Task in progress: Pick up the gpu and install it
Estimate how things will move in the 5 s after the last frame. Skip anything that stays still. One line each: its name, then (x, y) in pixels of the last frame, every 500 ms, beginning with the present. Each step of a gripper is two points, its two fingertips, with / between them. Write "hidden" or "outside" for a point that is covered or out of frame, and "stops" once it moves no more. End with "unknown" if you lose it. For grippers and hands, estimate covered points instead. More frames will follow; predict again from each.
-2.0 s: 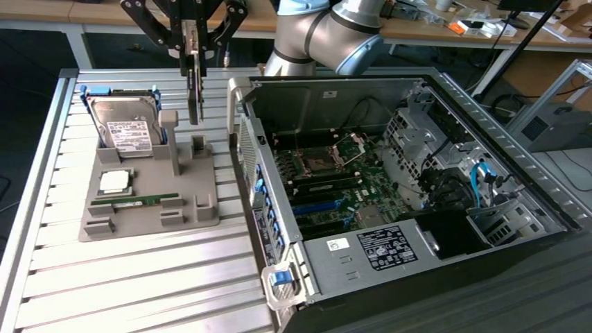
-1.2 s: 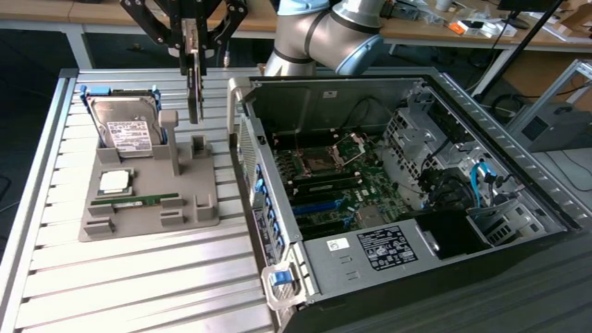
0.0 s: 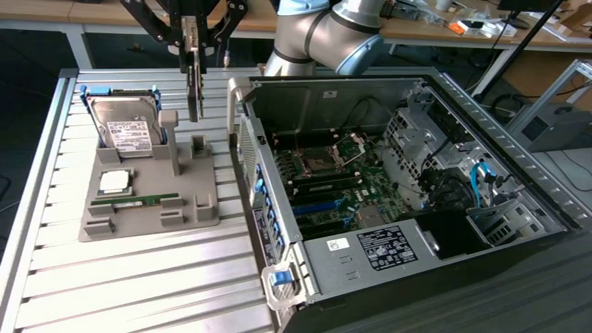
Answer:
graphics card: (193, 71) (193, 70) (193, 69) (193, 68) (193, 68) (193, 68) (193, 68) (194, 70) (194, 72) (195, 80) (198, 85)
gripper: (201, 68)/(187, 67) (201, 67)/(187, 67) (201, 66)/(187, 66) (201, 65)/(187, 65) (201, 64)/(187, 64) (201, 64)/(187, 64) (201, 64)/(187, 64) (201, 68)/(188, 68) (202, 71)/(188, 71) (203, 75)/(189, 75) (205, 82)/(191, 82)

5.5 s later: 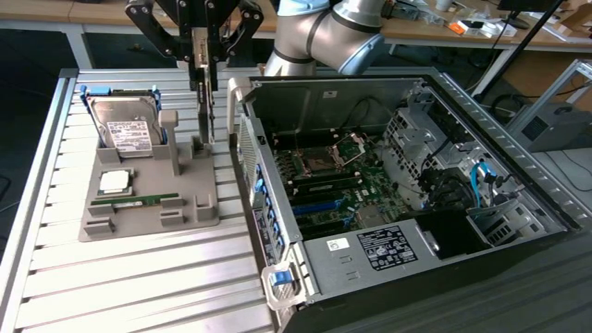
graphics card: (204, 88) (206, 89) (208, 89) (210, 90) (212, 90) (214, 91) (215, 91) (217, 92) (219, 92) (222, 93) (225, 93)
gripper: (212, 85)/(197, 85) (213, 86)/(199, 86) (215, 87)/(201, 87) (217, 87)/(203, 87) (219, 88)/(204, 88) (220, 88)/(206, 88) (222, 88)/(208, 89) (224, 89)/(209, 89) (225, 89)/(211, 89) (228, 89)/(214, 89) (230, 90)/(216, 90)

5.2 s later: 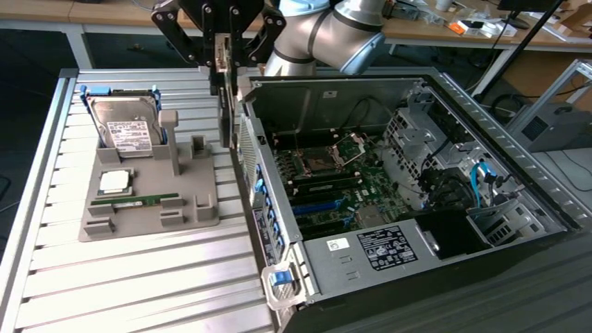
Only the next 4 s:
graphics card: (226, 93) (228, 93) (230, 94) (232, 95) (234, 96) (237, 96) (240, 97) (243, 97) (246, 98)
gripper: (231, 90)/(217, 90) (233, 90)/(219, 90) (234, 91)/(220, 91) (236, 91)/(222, 92) (238, 92)/(224, 93) (241, 94)/(227, 94) (244, 94)/(230, 94) (248, 94)/(234, 94) (250, 95)/(237, 95)

